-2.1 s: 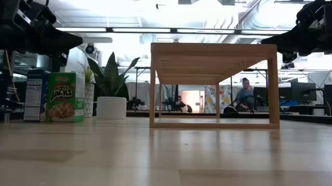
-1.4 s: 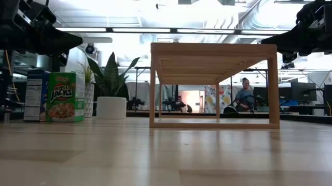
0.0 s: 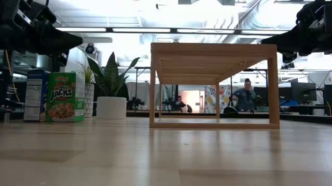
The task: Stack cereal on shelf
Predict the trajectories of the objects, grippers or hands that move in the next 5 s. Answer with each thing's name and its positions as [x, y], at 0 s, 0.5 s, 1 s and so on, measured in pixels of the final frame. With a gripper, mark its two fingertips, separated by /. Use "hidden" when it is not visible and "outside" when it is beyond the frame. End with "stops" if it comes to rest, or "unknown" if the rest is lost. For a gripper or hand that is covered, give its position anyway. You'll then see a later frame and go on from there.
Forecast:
robot's right gripper: [261, 43]/[261, 43] [261, 43]/[261, 43] [261, 43]/[261, 43] [261, 43]/[261, 43] outside outside outside outside outside outside outside

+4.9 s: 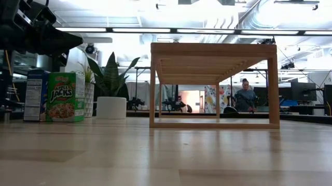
orange-red mini cereal box: hidden hidden hidden hidden hidden hidden [203, 25] [220, 45] [221, 52] stops
robot's right gripper: outside outside outside outside outside outside [203, 7]/[208, 10] [218, 43]/[223, 43] [218, 48]/[223, 48] [215, 47]/[221, 48] [215, 47]/[220, 48]

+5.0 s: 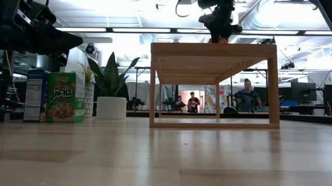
robot's right gripper: [215, 47]/[220, 48] [218, 48]/[223, 48] [218, 48]/[222, 48] [215, 51]/[221, 51] [212, 51]/[220, 51] [212, 51]/[220, 52] [212, 50]/[220, 52] [213, 47]/[221, 49] [225, 34]/[233, 34] [229, 54]/[230, 54] [224, 51]/[224, 51]

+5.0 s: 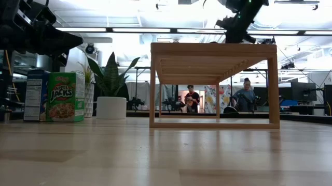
robot's right gripper: [224, 51]/[224, 51] [220, 51]/[220, 51] [218, 49]/[218, 49] [218, 49]/[218, 49] [238, 41]/[238, 41] [239, 5]/[239, 5] outside outside outside outside outside

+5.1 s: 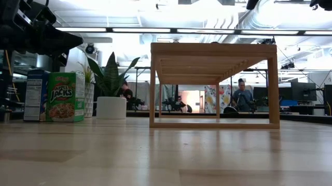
robot's left gripper: [82, 42]/[82, 42] [82, 42]/[82, 42] outside outside outside outside outside outside outside outside outside

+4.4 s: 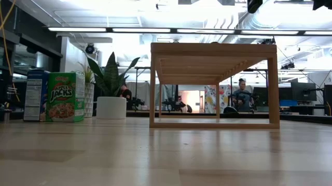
red mini cereal box: hidden hidden hidden hidden [165, 0] [171, 22] [175, 39] [187, 41] [184, 43] [186, 43] [189, 42]
robot's left gripper: outside outside outside outside outside [167, 27]/[171, 23] [170, 46]/[173, 44] [182, 47]/[185, 44] [180, 50]/[183, 48] [183, 50]/[186, 47] [186, 48]/[189, 45]
robot's right gripper: outside outside outside outside outside outside outside outside [219, 8]/[219, 8] [207, 41]/[207, 41] [206, 46]/[206, 46]

